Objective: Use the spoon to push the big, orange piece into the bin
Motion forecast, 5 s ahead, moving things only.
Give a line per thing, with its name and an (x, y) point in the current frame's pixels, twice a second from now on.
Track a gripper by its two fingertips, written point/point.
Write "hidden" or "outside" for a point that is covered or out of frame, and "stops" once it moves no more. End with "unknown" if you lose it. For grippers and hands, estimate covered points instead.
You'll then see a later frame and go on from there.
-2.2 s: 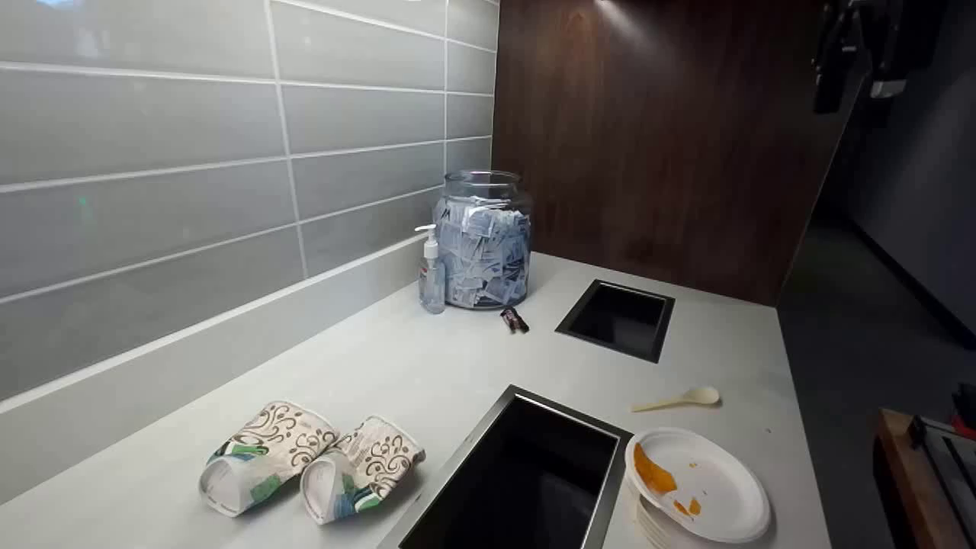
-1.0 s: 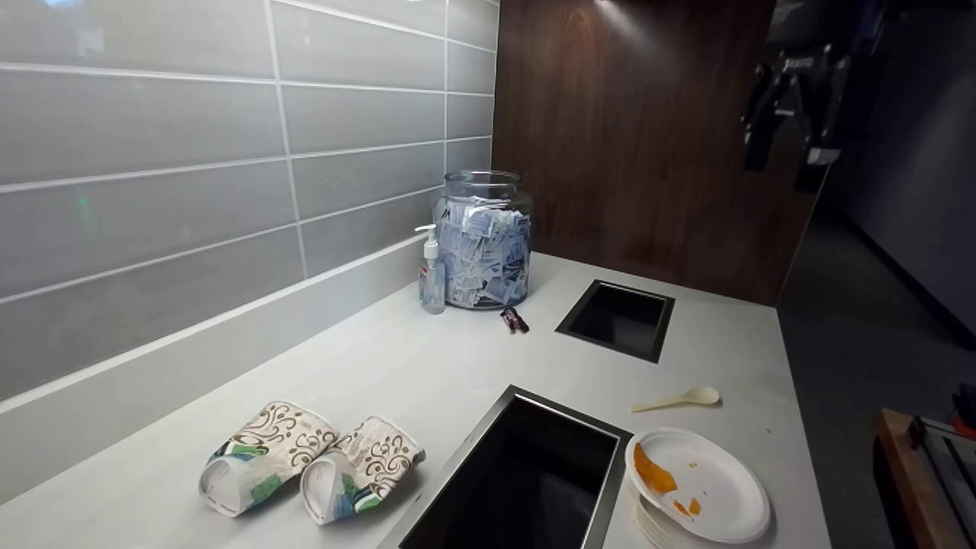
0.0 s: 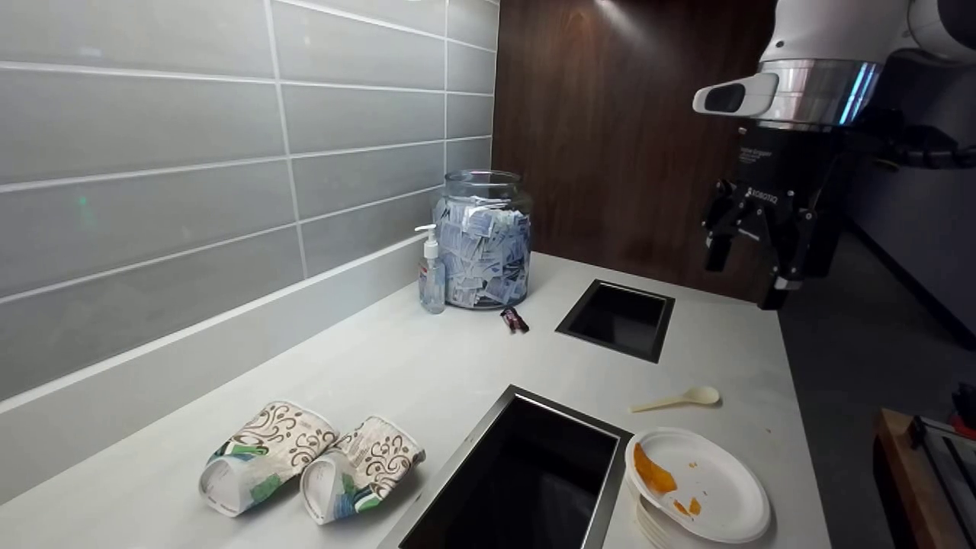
gripper: (712, 272)/(765, 308) (698, 282)/(748, 319) (684, 305)/(730, 339) (673, 330)/(715, 366) (666, 346)/(704, 383) (665, 365)/(702, 402) (666, 382)/(704, 420) (664, 382)/(703, 420) (661, 383)/(699, 422) (658, 390)/(682, 416) (660, 398)/(662, 401)

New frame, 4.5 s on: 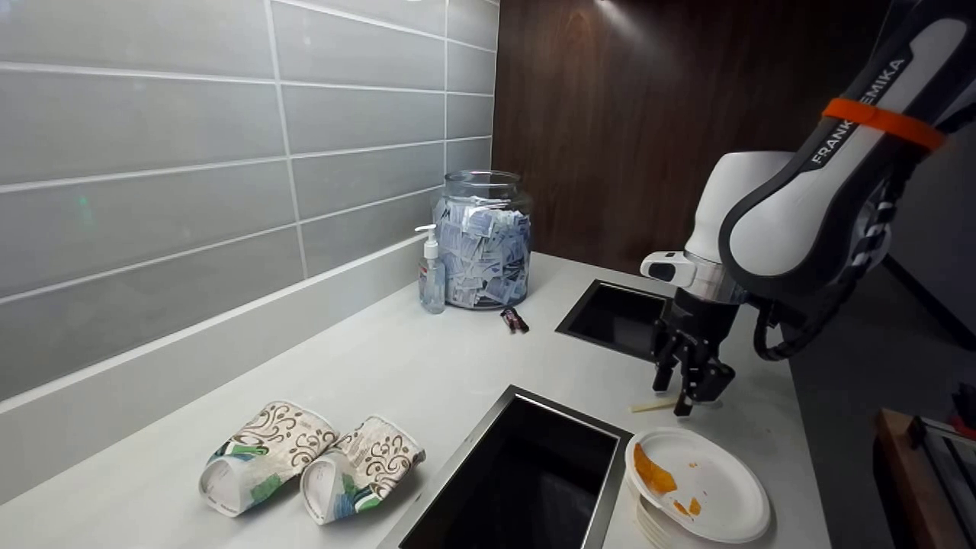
cream plastic spoon: (682, 400) (682, 400) (682, 400) (682, 400) (682, 400) (682, 402) (683, 403) (685, 405) (701, 446) (710, 474) (715, 492)
gripper: (659, 391)/(680, 415) (660, 398)/(661, 400) (655, 389)/(669, 404) (652, 378)/(686, 414) (657, 387)/(685, 418) (662, 399)/(669, 407) (660, 396)/(665, 402) (668, 404)/(675, 409) (691, 447)/(703, 452) (702, 480)/(716, 485) (709, 498)/(724, 503)

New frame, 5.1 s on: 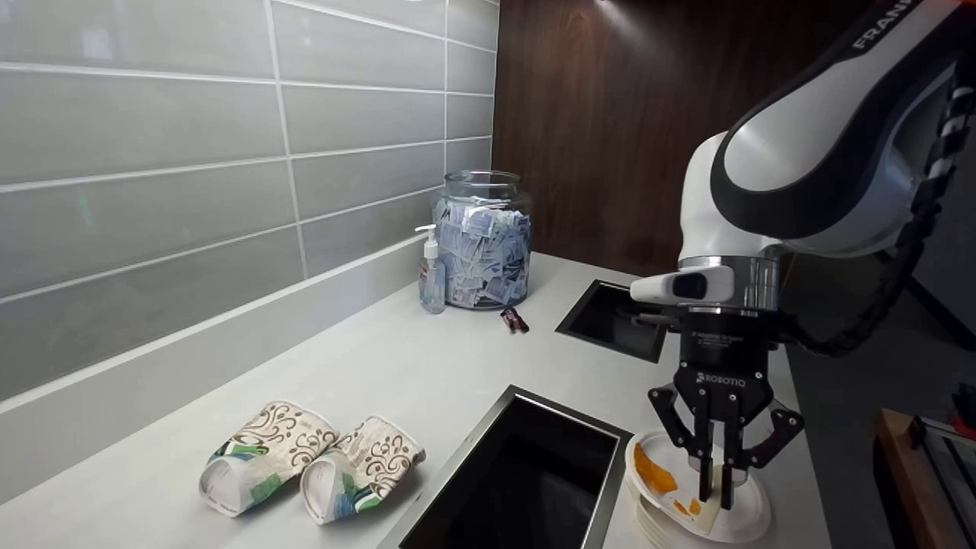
cream plastic spoon: (717, 497) (724, 506) (730, 514) (719, 514) (703, 510) (693, 504) (687, 499) (680, 493) (676, 489) (680, 488) (695, 494)
gripper: (710, 501)/(725, 506) (717, 518)/(733, 522) (724, 530)/(740, 534) (713, 533)/(728, 536) (698, 528)/(713, 531) (687, 523)/(701, 526) (678, 520)/(692, 523) (674, 515)/(688, 517) (667, 506)/(680, 509) (674, 506)/(688, 507) (689, 508)/(703, 508)

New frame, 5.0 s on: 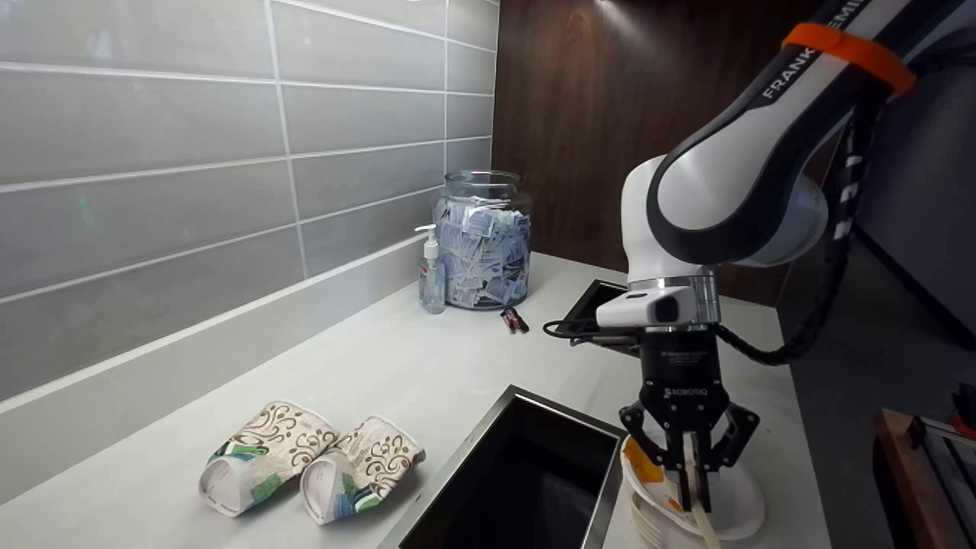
cream plastic spoon: (695, 494) (693, 494) (683, 488) (674, 483) (667, 481) (658, 478) (651, 475) (648, 472) (643, 458) (650, 432) (660, 419)
big orange piece: (642, 462) (642, 462) (636, 460) (632, 453) (628, 447) (605, 473) (587, 496) hidden hidden hidden hidden
gripper: (689, 508)/(703, 508) (689, 510)/(702, 510) (679, 506)/(692, 506) (669, 499)/(682, 499) (661, 496)/(674, 496) (653, 493)/(665, 492) (643, 484)/(655, 482) (640, 484)/(652, 482) (633, 468)/(646, 467) (639, 440)/(653, 443) (654, 426)/(666, 432)

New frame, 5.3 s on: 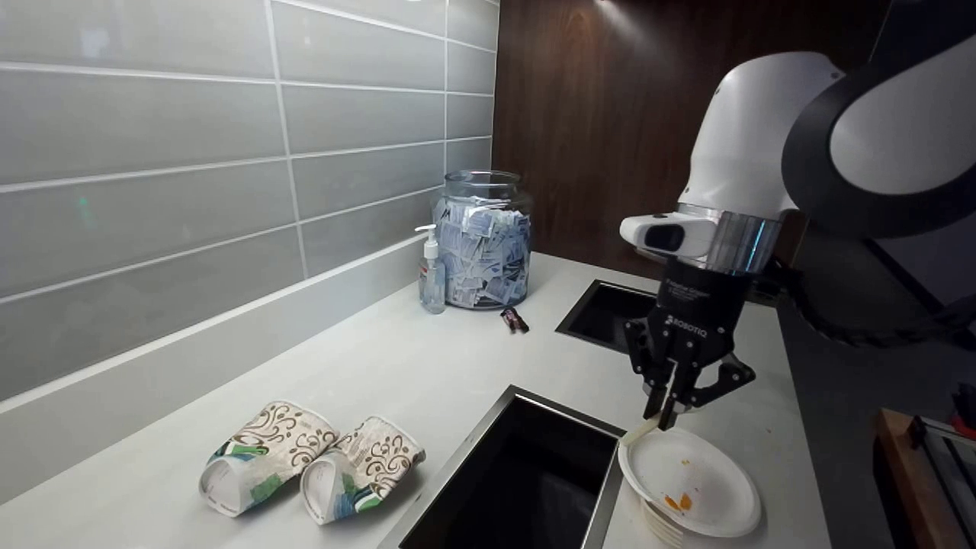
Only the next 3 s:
cream plastic spoon: (662, 418) (677, 421) (690, 441) (697, 461) stops
gripper: (652, 420)/(663, 427) (665, 420)/(674, 427) (686, 442)/(695, 449) (679, 443)/(715, 470) (660, 414)/(717, 463) (658, 379)/(693, 428) (680, 361)/(709, 408)

